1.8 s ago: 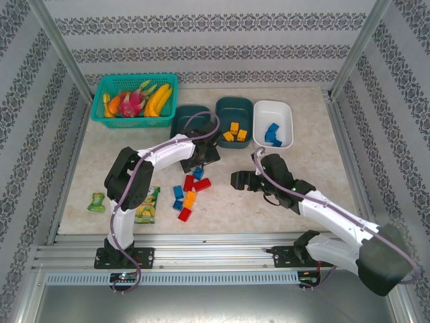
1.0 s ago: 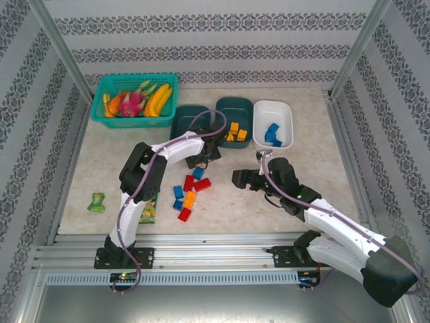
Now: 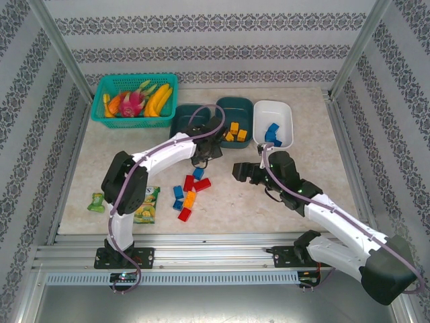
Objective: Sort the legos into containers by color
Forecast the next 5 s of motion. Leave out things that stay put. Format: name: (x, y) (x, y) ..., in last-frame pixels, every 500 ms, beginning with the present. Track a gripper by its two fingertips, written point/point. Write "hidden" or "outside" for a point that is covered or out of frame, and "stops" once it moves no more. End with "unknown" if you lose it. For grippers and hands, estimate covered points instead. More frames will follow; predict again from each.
robot's left gripper: (200, 158)/(214, 154) (219, 130)/(233, 124) (220, 120)/(233, 113) (224, 116)/(236, 107) (225, 120)/(238, 110) (216, 98)/(234, 85) (166, 165)/(187, 157) (153, 192)/(173, 187) (152, 194)/(172, 189) (156, 195)/(175, 189) (192, 158)/(211, 154)
robot's right gripper: (234, 166)/(252, 166) (244, 145)/(261, 149) (250, 124)/(266, 132) (250, 126)/(265, 136) (250, 127)/(265, 137) (244, 134)/(261, 139) (204, 154)/(220, 155) (196, 165)/(210, 168) (193, 170)/(204, 173) (198, 170)/(205, 172) (247, 131)/(254, 134)

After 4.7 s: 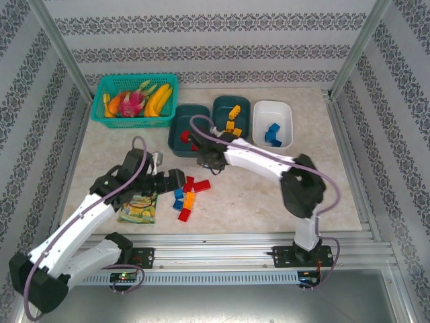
long red lego brick: (202, 186) (202, 186) (202, 186) (202, 186) (202, 186) (202, 186) (202, 186) (202, 181) (200, 146) (199, 125) (201, 127)
robot's left gripper: (165, 186)/(184, 181) (209, 148)/(227, 145) (226, 137)/(244, 134) (224, 140)/(242, 138) (200, 162)/(216, 168) (199, 176)/(211, 189) (198, 181)/(208, 192) (201, 183)/(206, 188) (198, 132)/(205, 135) (199, 122)/(205, 123) (194, 126)/(208, 125)
robot's right gripper: (206, 160)/(213, 162) (264, 127)/(271, 130) (263, 118)/(269, 121) (260, 118)/(269, 124) (249, 120)/(260, 125) (242, 181)/(255, 186) (243, 181)/(255, 187) (242, 182)/(253, 188) (231, 157)/(242, 162) (217, 129)/(228, 134) (214, 129)/(225, 134)

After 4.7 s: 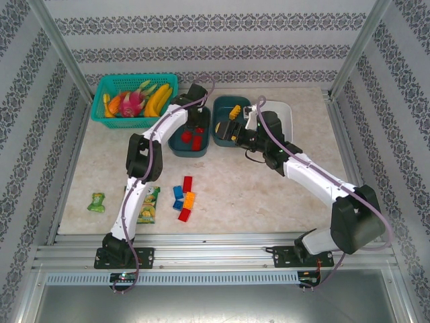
long red lego brick: (187, 184) (187, 184) (187, 184) (188, 179) (191, 158) (194, 137) (196, 121) stops
robot's left gripper: (197, 125)/(204, 125) (190, 122)/(205, 121) (178, 169)/(195, 169) (181, 182)/(194, 183) (186, 177)/(192, 178) (195, 123)/(202, 124) (192, 117)/(199, 117) (187, 119)/(196, 119) (185, 118)/(199, 118) (171, 111)/(189, 109) (154, 174)/(173, 173)
robot's right gripper: (217, 128)/(228, 133) (211, 131)/(222, 135) (217, 173)/(229, 170) (219, 184)/(231, 181) (220, 182)/(232, 179) (220, 152)/(232, 153) (223, 136)/(235, 140) (222, 137)/(233, 142) (217, 139)/(230, 142) (214, 146)/(228, 148) (187, 183)/(202, 187)

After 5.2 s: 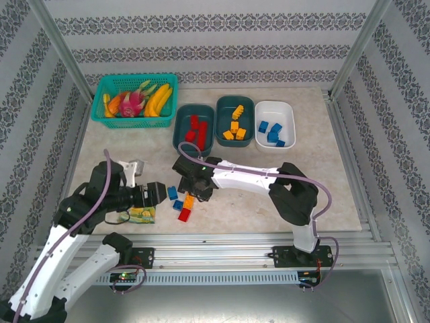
orange lego brick: (189, 200) (189, 200) (187, 201) (209, 155) (227, 119) stops
robot's left gripper: (149, 192)/(167, 191) (147, 201)/(164, 199) (147, 202)/(164, 200) (169, 180)/(185, 174) (191, 146)/(207, 139) (195, 137)/(210, 129) (182, 142)/(198, 135) (148, 179)/(165, 172) (137, 205)/(153, 198) (136, 208)/(152, 202) (152, 199)/(167, 192)
robot's right gripper: (185, 190)/(200, 195) (185, 193)/(197, 199) (188, 196)/(195, 200) (215, 144)/(222, 147) (224, 112)/(230, 114) (225, 116)/(232, 119) (221, 116)/(230, 119) (166, 182)/(183, 177) (169, 196)/(183, 193) (170, 194)/(178, 192) (182, 173)/(190, 172)

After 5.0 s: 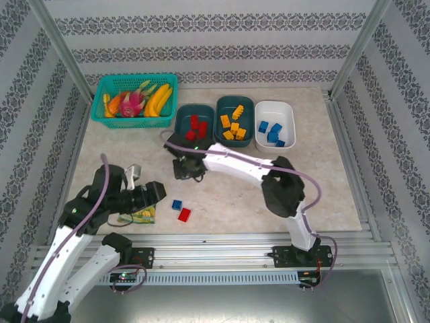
blue lego brick: hidden (258, 133) (270, 118) (274, 116) (272, 120) (272, 120) (272, 120) (272, 120) (272, 120) (272, 120) hidden
robot's left gripper: (151, 199)/(166, 192) (184, 163)/(199, 157) (211, 145)/(225, 139) (216, 139)/(230, 133) (205, 137)/(221, 132) (156, 169)/(174, 165) (125, 201)/(142, 194) (120, 206)/(136, 199) (122, 205)/(139, 198) (152, 180)/(169, 175) (190, 150)/(206, 146)
robot's right gripper: (181, 174)/(189, 173) (253, 131)/(260, 133) (272, 111)/(279, 113) (271, 117)/(279, 120) (263, 110)/(274, 113) (194, 175)/(208, 170) (173, 208)/(186, 195) (176, 212)/(185, 199) (177, 206)/(181, 200) (200, 154)/(207, 151) (266, 119)/(273, 120)

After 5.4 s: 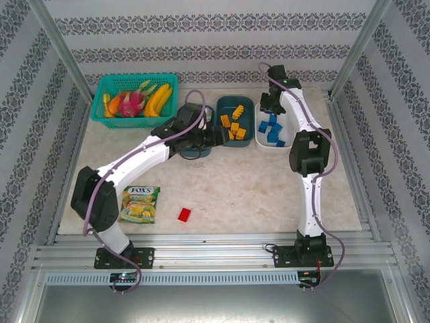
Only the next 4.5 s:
short red lego brick: (184, 215) (184, 215) (184, 215) (184, 215) (184, 215) (184, 215) (183, 215) (187, 177) (189, 127) (185, 140)
robot's left gripper: (212, 142)/(227, 138) (225, 131)/(240, 127) (225, 127)/(240, 123) (189, 143)/(205, 141) (149, 182)/(166, 181) (137, 196)/(154, 196) (137, 197)/(154, 197) (151, 183)/(169, 180) (159, 148)/(175, 139) (159, 146)/(174, 134)
robot's right gripper: (266, 109)/(273, 111) (262, 116)/(271, 119) (258, 109)/(269, 113) (215, 160)/(230, 159) (184, 198)/(200, 197) (180, 210)/(196, 216) (182, 213)/(189, 216) (185, 173)/(192, 175) (186, 123)/(193, 124) (182, 142)/(188, 143)

